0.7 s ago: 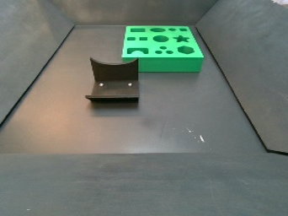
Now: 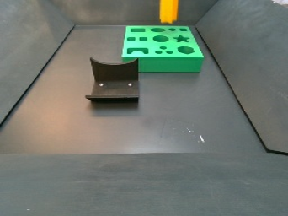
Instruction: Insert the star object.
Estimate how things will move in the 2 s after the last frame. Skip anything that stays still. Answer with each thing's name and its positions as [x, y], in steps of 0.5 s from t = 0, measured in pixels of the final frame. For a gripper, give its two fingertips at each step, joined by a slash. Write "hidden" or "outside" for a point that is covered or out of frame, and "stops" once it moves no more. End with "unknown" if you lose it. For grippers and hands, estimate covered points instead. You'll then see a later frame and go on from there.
yellow star peg: [169, 11] [176, 17] [180, 19] [183, 20] [184, 21]
robot gripper: outside outside outside [176, 1]/[194, 0] [178, 7]/[196, 4]

